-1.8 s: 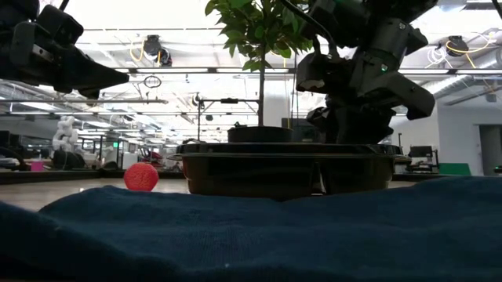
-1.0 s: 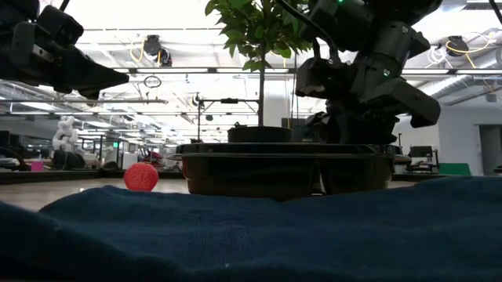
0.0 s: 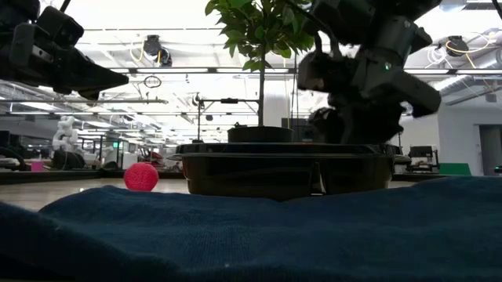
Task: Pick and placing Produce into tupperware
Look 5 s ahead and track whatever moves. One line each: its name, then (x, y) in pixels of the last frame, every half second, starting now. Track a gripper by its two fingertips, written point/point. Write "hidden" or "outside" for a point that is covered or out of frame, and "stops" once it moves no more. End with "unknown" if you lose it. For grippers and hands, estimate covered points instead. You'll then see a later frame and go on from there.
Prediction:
robot's left gripper: (127, 80)/(127, 80) (127, 81)/(127, 81) (127, 82)/(127, 82) (127, 82)/(127, 82) (127, 83)/(127, 83) (127, 83)/(127, 83) (127, 83)/(127, 83) (127, 87)/(127, 87) (126, 90)/(126, 90) (131, 61)/(131, 61) (153, 80)/(153, 80)
robot's right gripper: (337, 168)/(324, 166) (331, 152)/(324, 152) (319, 109)/(319, 109) (335, 56)/(335, 56) (364, 63)/(364, 63) (376, 52)/(376, 52) (383, 52)/(383, 52) (383, 61)/(383, 61) stops

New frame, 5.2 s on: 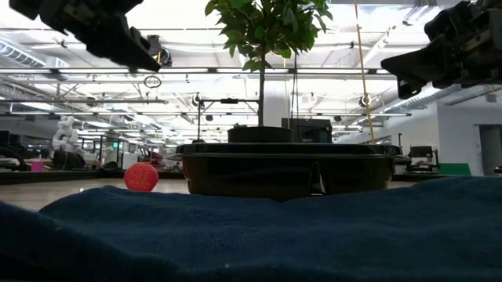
robot's left gripper: (160, 69)/(160, 69) (163, 66)/(163, 66) (165, 80)/(165, 80) (174, 106)/(164, 106) (186, 114)/(152, 117) (171, 145)/(134, 151) (165, 167)/(129, 176) (167, 177)/(132, 187) (168, 178)/(136, 186) (161, 181)/(134, 186) (160, 181)/(132, 187)

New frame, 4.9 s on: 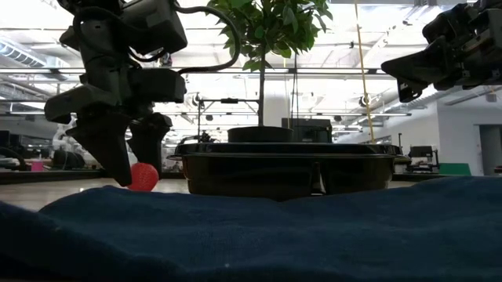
red toy strawberry: (141, 177) (141, 177) (143, 177) (160, 152) (177, 128) (183, 105) (196, 81) (206, 73) (209, 71) (247, 67) (278, 113)
robot's left gripper: (160, 181)/(132, 187) (159, 181)/(139, 185) (157, 180)/(144, 184) (163, 161)/(149, 165) (198, 120)/(188, 123) (196, 107)/(187, 108) (210, 86)/(201, 83) (219, 76)/(211, 71) (221, 75)/(214, 70) (257, 68)/(254, 62) (288, 107)/(286, 107)

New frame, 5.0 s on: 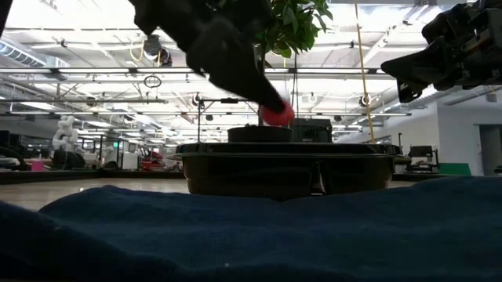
red toy strawberry: (278, 113) (282, 145) hidden hidden hidden hidden hidden hidden hidden hidden hidden
robot's left gripper: (288, 107)/(286, 107) (291, 148)/(291, 152) (286, 152)/(285, 157) (286, 155)/(283, 158) (289, 151)/(285, 158) (264, 64)/(262, 66) (209, 55)/(209, 55) (173, 37)/(173, 37) (137, 29)/(137, 29) (127, 35)/(127, 35) (117, 45)/(117, 45)
robot's right gripper: (383, 69)/(383, 69) (384, 70)/(384, 70) (384, 70)/(384, 70) (384, 70)/(384, 70) (384, 70)/(384, 70) (384, 70)/(384, 70) (387, 59)/(387, 59) (389, 47)/(389, 47) (389, 49)/(389, 49) (389, 44)/(389, 44) (390, 52)/(390, 52)

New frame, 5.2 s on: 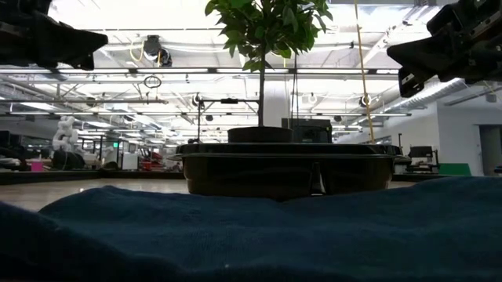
robot's left gripper: (105, 39)/(105, 39) (105, 50)/(105, 50) (105, 52)/(105, 52) (105, 53)/(105, 53) (108, 58)/(108, 58) (107, 59)/(107, 59) (107, 59)/(107, 59) (114, 71)/(114, 71) stops
robot's right gripper: (389, 54)/(389, 54) (391, 54)/(391, 54) (391, 59)/(391, 59) (392, 53)/(392, 53) (399, 45)/(399, 45) (403, 52)/(403, 52) (402, 54)/(402, 54) (399, 57)/(399, 57) (397, 59)/(397, 59) stops

